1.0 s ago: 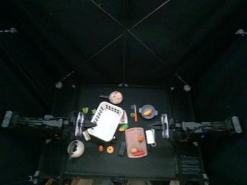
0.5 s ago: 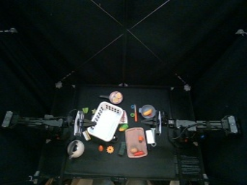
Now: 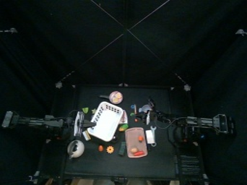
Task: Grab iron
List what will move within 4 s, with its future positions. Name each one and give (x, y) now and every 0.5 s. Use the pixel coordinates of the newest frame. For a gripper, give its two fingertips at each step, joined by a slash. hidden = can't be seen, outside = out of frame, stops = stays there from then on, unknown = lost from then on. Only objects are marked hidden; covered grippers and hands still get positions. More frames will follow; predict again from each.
right gripper: (135, 115)/(135, 116) (134, 114)/(134, 118) (132, 113)/(133, 120) (128, 113)/(129, 122) (124, 113)/(125, 122) (122, 114)/(123, 123) (122, 114)/(123, 123) (121, 114)/(122, 122) (121, 115)/(122, 121)

